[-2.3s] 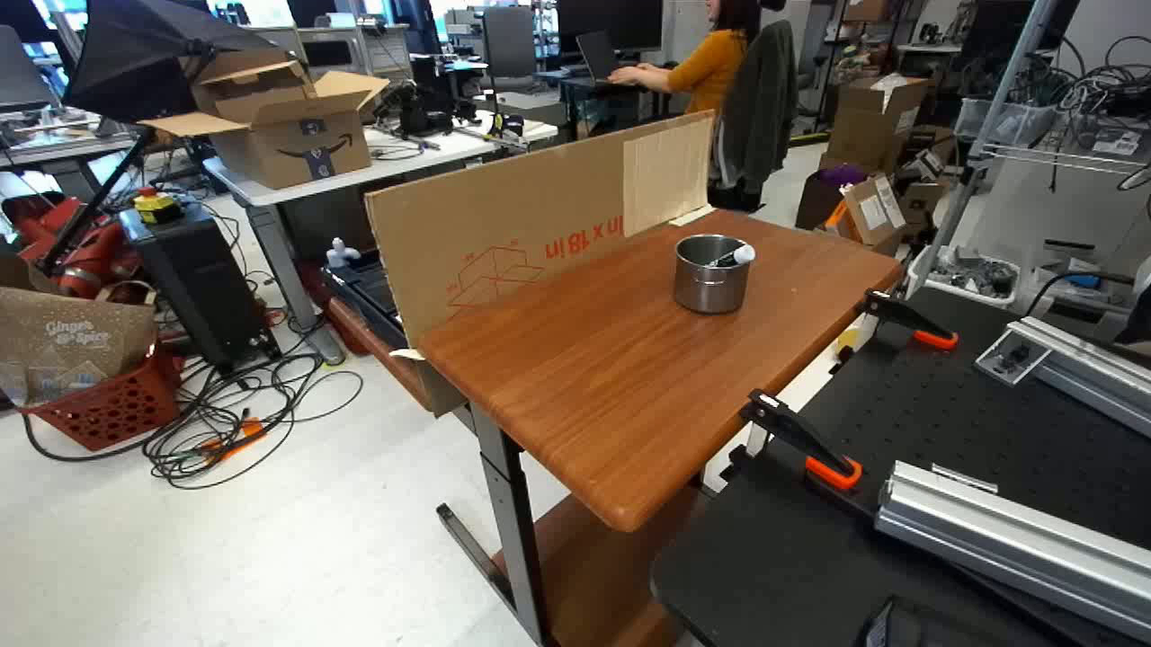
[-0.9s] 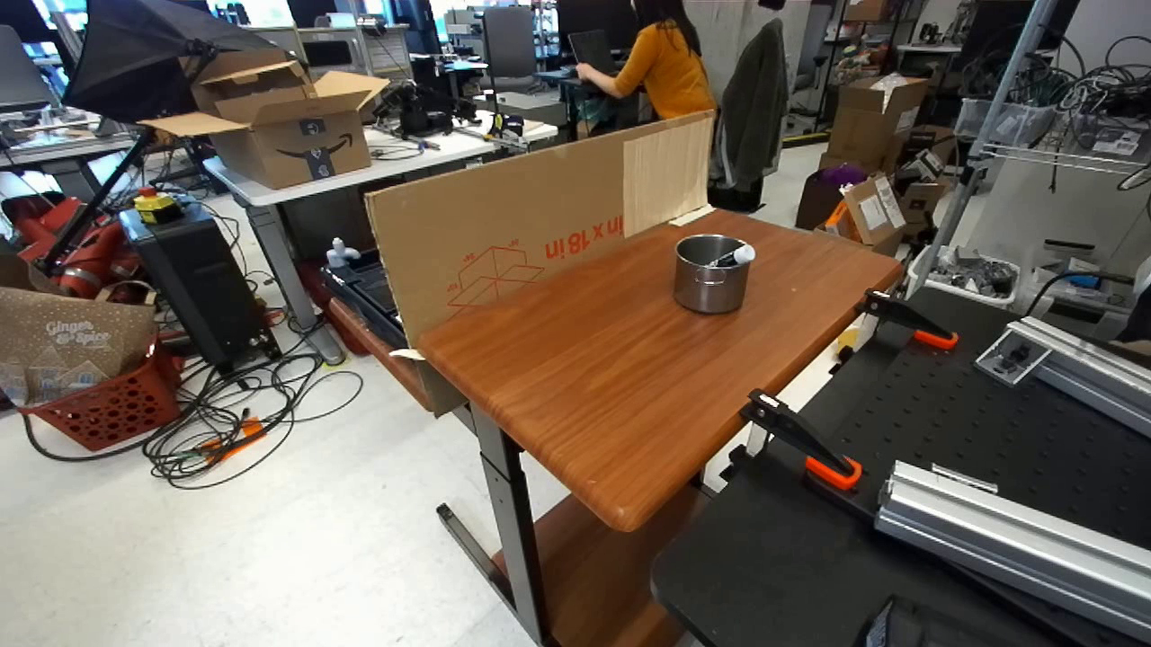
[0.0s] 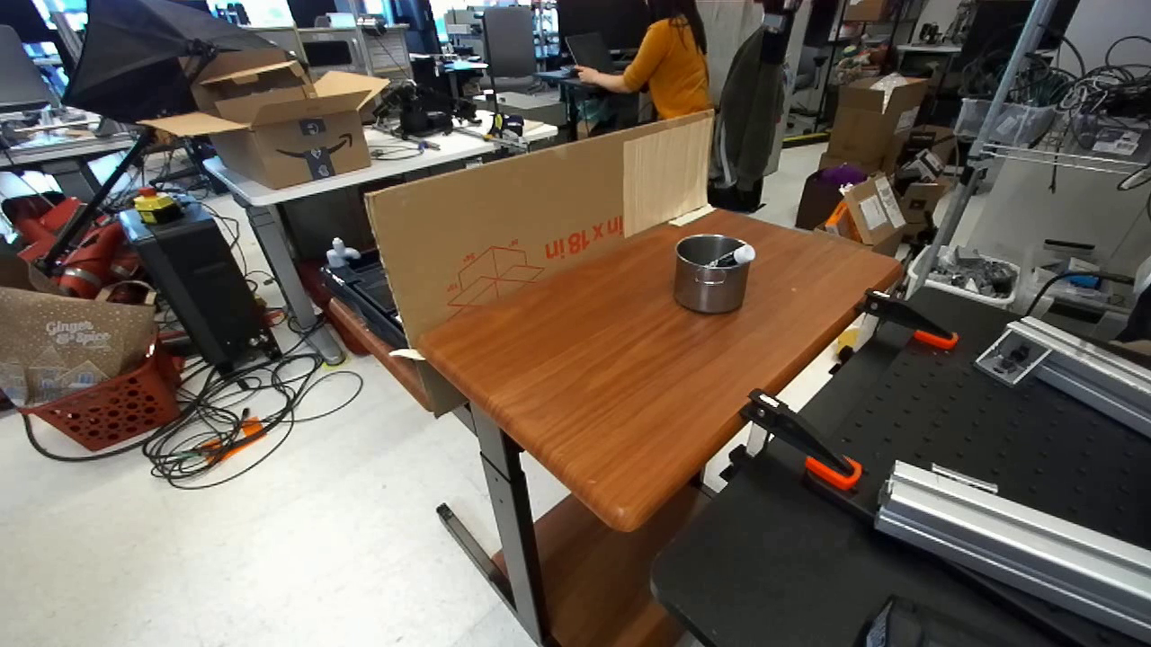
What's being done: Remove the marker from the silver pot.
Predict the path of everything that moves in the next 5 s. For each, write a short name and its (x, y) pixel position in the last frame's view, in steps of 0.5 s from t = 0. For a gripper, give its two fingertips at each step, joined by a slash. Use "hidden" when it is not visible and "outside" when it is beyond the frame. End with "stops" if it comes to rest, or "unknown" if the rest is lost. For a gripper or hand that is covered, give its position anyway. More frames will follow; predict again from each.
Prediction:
gripper: (815, 46)/(775, 63) (832, 115)/(804, 134) (829, 154)/(803, 174) (814, 196)/(787, 218) (800, 221)/(771, 245) (784, 232)/(752, 258) (776, 248)/(755, 265) (769, 257)/(767, 258) (774, 250)/(762, 261) (772, 232)/(742, 256) (768, 244)/(744, 263)

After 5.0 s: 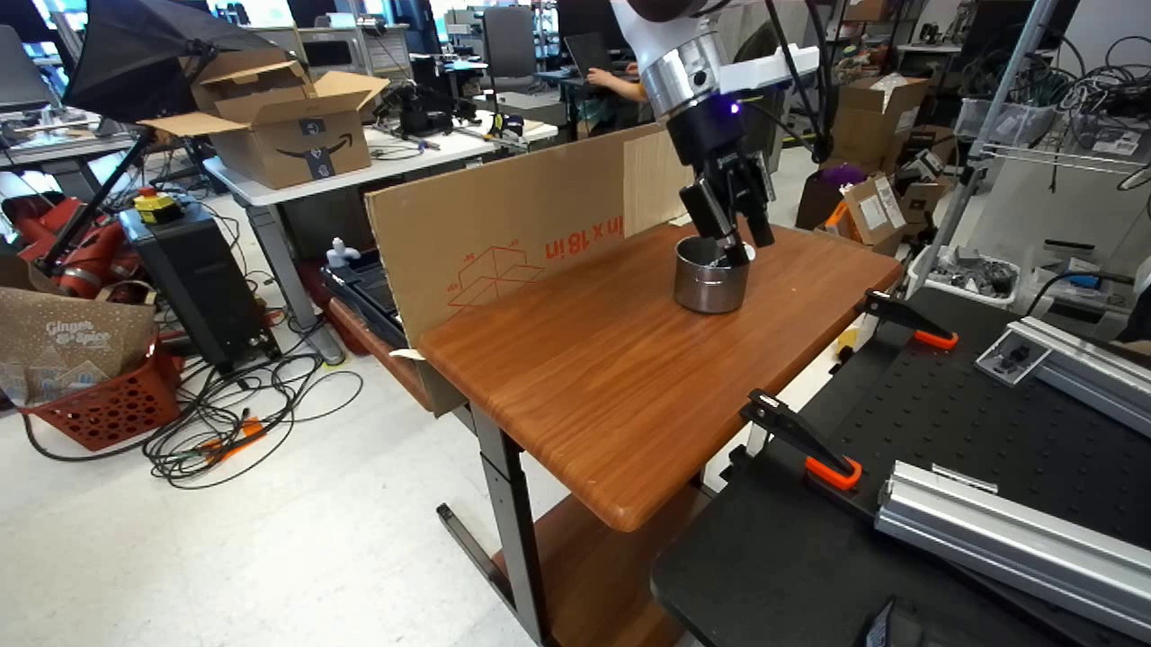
black and white marker: (721, 266) (720, 266) (721, 253) (725, 220) (728, 187) (687, 231) (642, 263) (617, 283) (606, 298) (598, 311) (603, 311)
gripper: (768, 244)/(744, 263) (761, 256)/(754, 262) (758, 243)/(751, 249) (776, 191)/(768, 196) (789, 164)/(783, 169) (752, 206)/(747, 213) (693, 247)/(686, 254) (655, 278)/(647, 286) (647, 309)/(638, 317) (645, 325)/(636, 334) (651, 317)/(627, 340)

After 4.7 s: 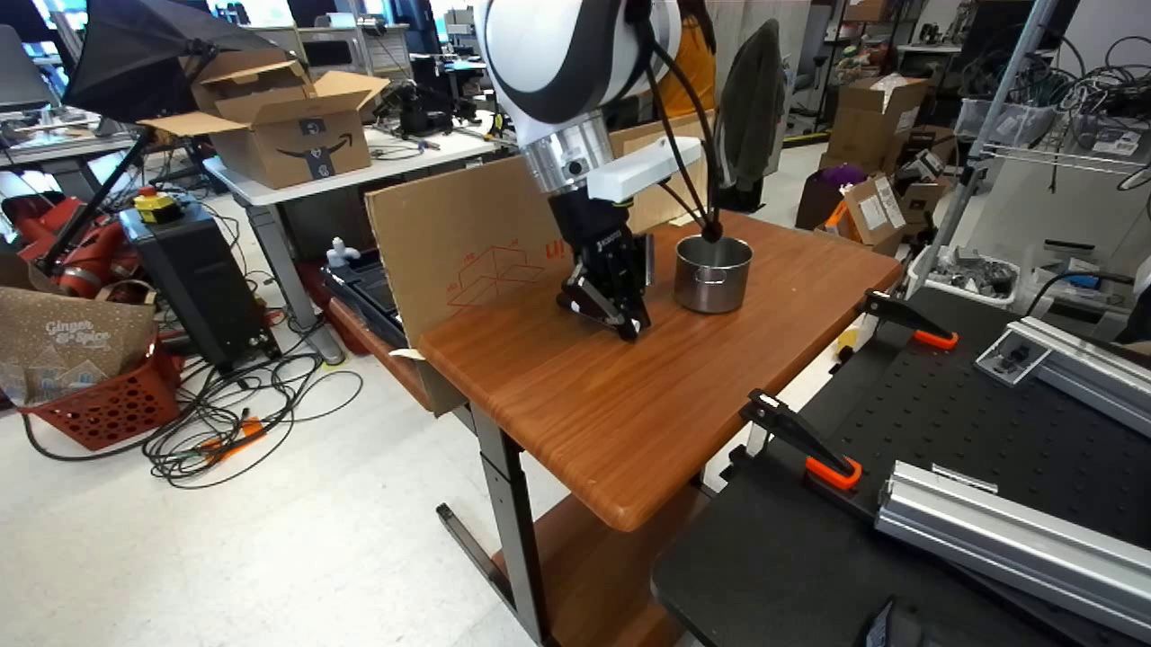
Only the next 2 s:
gripper: (645, 327)/(633, 338) (653, 312)/(618, 345) (650, 306)/(609, 344) (650, 254)/(606, 291) (664, 241)/(620, 278)

